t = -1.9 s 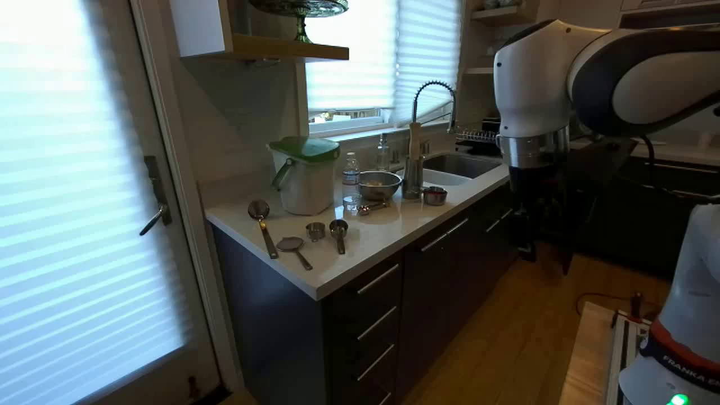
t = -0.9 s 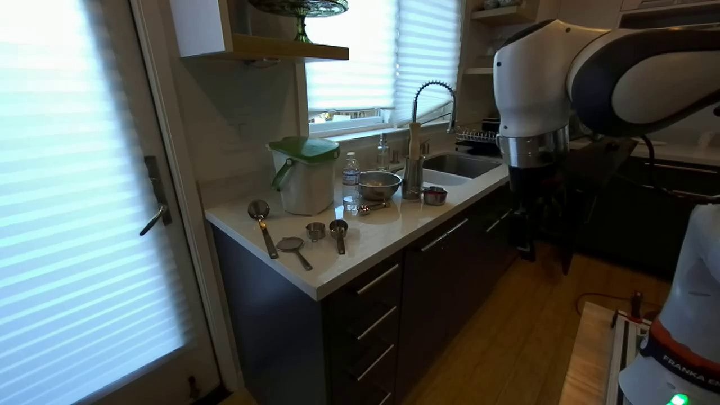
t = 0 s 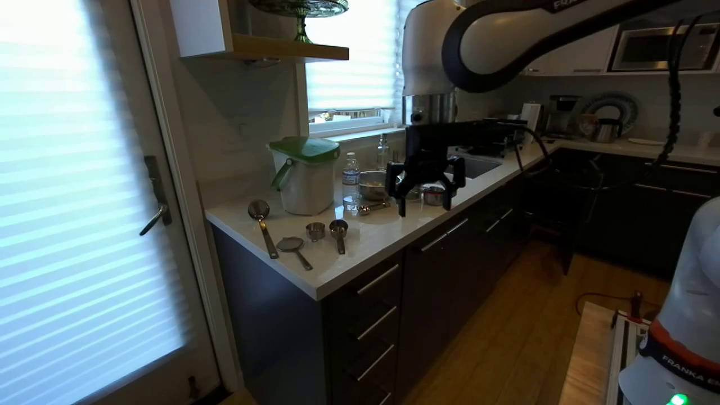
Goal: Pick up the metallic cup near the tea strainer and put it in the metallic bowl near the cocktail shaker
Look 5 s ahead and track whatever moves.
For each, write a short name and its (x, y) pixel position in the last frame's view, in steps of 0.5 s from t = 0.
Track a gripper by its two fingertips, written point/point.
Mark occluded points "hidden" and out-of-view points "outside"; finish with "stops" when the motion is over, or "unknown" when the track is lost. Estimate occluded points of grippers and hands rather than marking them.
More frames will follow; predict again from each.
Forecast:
small metal measuring cup: (316, 232) (316, 232) (316, 232) (316, 232) (316, 232) (316, 232) (316, 232) (316, 232) (315, 231) (312, 229) (329, 209)
gripper: (444, 208)/(403, 214) (395, 202)/(356, 206) (362, 204)/(327, 210) (346, 212)/(312, 218) (346, 211)/(312, 217) (346, 211)/(313, 215) (339, 220)/(307, 224) (329, 229)/(307, 231) (322, 235)/(306, 236) (316, 235)/(309, 236) (314, 204)/(306, 203)

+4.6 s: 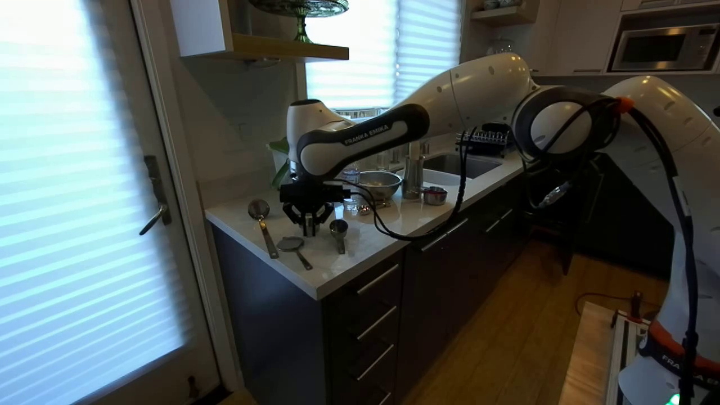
small metal measuring cup: (312, 228) (334, 204) (355, 183) (368, 185) (381, 187) (397, 189) (426, 185) (440, 183) stops
gripper: (314, 233)/(307, 233) (318, 197)/(311, 196) (355, 188)/(349, 187) (383, 195)/(376, 194) (389, 193)/(383, 191) (392, 193)/(386, 191) (421, 187)/(416, 185) (438, 184)/(433, 182) (434, 184)/(431, 181) (431, 183)/(429, 181) (428, 185)/(426, 182)

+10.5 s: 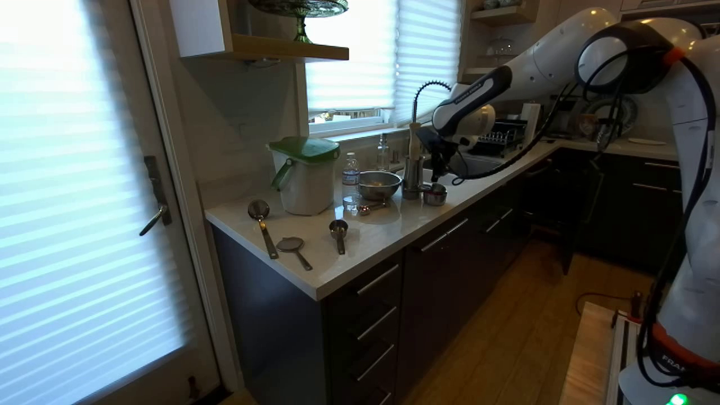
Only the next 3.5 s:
gripper: (435, 181)/(435, 181) (440, 185)/(440, 185) (441, 186)/(441, 186) (439, 184)/(439, 184) (436, 179)/(436, 179) (429, 183)/(429, 183) (408, 177)/(402, 170) (402, 170)/(384, 156)

